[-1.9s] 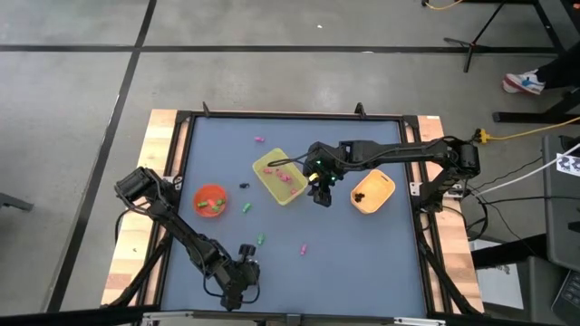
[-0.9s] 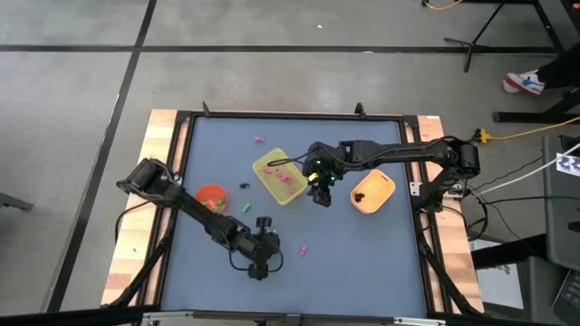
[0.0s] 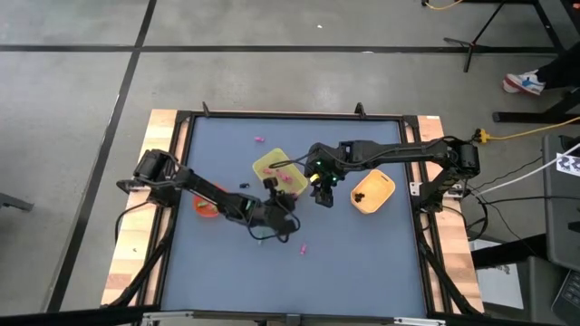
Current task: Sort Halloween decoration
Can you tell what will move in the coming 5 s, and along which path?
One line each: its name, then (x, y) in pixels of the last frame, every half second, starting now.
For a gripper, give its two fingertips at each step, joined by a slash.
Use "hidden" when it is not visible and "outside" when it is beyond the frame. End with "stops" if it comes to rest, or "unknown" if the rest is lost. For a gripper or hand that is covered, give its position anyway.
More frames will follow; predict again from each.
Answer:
robot's left gripper: (297, 195)/(298, 197) (297, 182)/(298, 184) (297, 178)/(298, 181) (297, 179)/(299, 183) (296, 177)/(300, 183) (296, 177)/(300, 184) (295, 178)/(299, 187) (282, 183)/(285, 192) stops
robot's right gripper: (311, 196)/(312, 186) (311, 196)/(312, 186) (311, 196)/(312, 186) (311, 196)/(312, 186) (311, 196)/(312, 186) (311, 196)/(312, 186) (311, 190)/(313, 180) (316, 164)/(318, 155) (318, 144)/(319, 134) (322, 152)/(321, 143) (325, 152)/(323, 143)

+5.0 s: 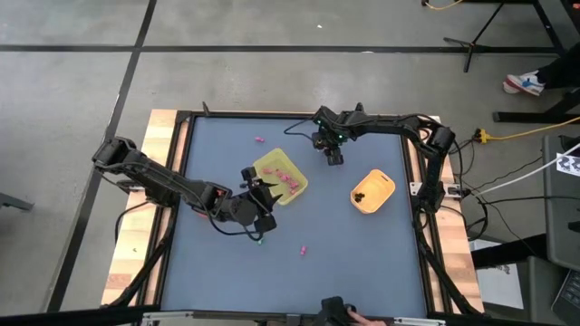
robot's left gripper: (279, 186)/(282, 195) (279, 186)/(282, 195) (279, 186)/(282, 195) (279, 186)/(282, 195) (279, 186)/(282, 195) (276, 180)/(279, 188) (264, 183)/(267, 191) (241, 182)/(244, 190) (240, 179)/(242, 186) (242, 181)/(244, 188) (242, 184)/(245, 191)
robot's right gripper: (325, 152)/(323, 143) (326, 155)/(324, 146) (326, 153)/(326, 150) (328, 151)/(328, 149) (320, 146)/(320, 143) (301, 168)/(300, 166) (288, 179)/(288, 176) stops

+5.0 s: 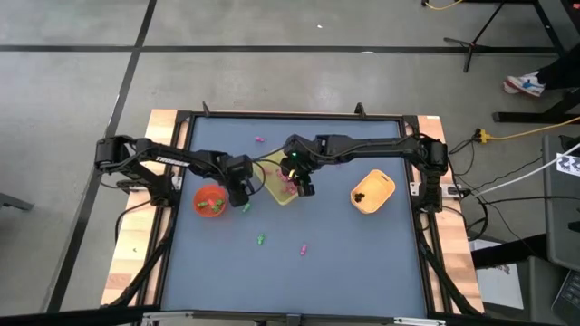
robot's left gripper: (242, 184)/(245, 191) (243, 186)/(244, 190) (243, 188)/(244, 188) (250, 188)/(250, 189) (256, 195)/(256, 196) (277, 201)/(277, 202) (287, 189)/(288, 190) (290, 183)/(290, 185) stops
robot's right gripper: (288, 182)/(286, 172) (288, 182)/(286, 172) (288, 181)/(286, 172) (291, 182)/(289, 172) (307, 178)/(304, 168) (295, 184)/(293, 175) (293, 187)/(291, 178) (293, 187)/(291, 178) (293, 187)/(291, 178) (292, 183)/(292, 182) (297, 182)/(296, 179)

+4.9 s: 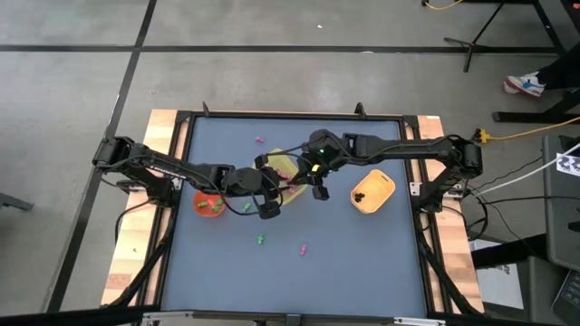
small black decoration: (292, 182) hidden hidden hidden (368, 204) (368, 204) (368, 204) (368, 205) hidden hidden hidden
robot's left gripper: (289, 181)/(291, 187) (288, 180)/(290, 189) (288, 180)/(290, 188) (288, 180)/(290, 188) (289, 180)/(290, 189) (288, 180)/(290, 189) (288, 182)/(289, 191) (282, 206)/(282, 215) (276, 227)/(274, 236) stops
robot's right gripper: (293, 183)/(293, 180) (335, 180)/(335, 177) (367, 188)/(367, 185) (373, 191)/(373, 188) (372, 193)/(373, 184) (368, 193)/(368, 183) (330, 207)/(327, 197) (317, 238)/(310, 228) (307, 253)/(299, 244) (307, 254)/(299, 246) (304, 251)/(302, 249)

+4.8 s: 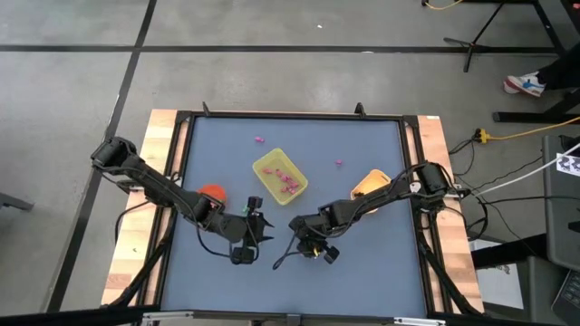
robot's left gripper: (275, 229)/(273, 238) (275, 229)/(273, 238) (274, 229)/(273, 238) (274, 229)/(273, 238) (274, 229)/(272, 238) (269, 227)/(268, 236) (261, 230)/(262, 239) (255, 220)/(258, 228) (249, 203)/(253, 209) stops
robot's right gripper: (305, 252)/(301, 248) (303, 250)/(302, 249) (298, 231)/(296, 230) (298, 190)/(296, 189) (292, 178)/(291, 176) (290, 181)/(286, 174) (291, 181)/(286, 174) (291, 181)/(286, 174) (290, 188)/(285, 180) stops

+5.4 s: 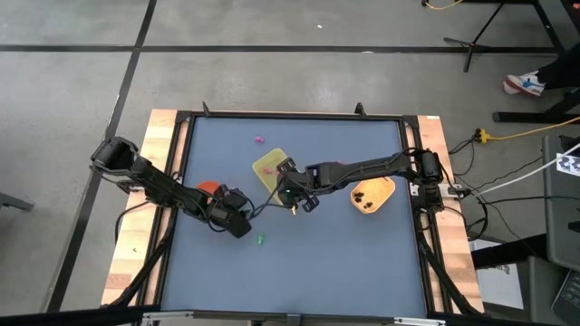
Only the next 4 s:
robot's left gripper: (246, 207)/(250, 213) (246, 209)/(249, 216) (246, 210)/(248, 214) (247, 211)/(248, 213) (248, 212)/(248, 213) (255, 217)/(256, 218) (244, 218)/(244, 220) (214, 199)/(215, 201) (204, 196)/(205, 197)

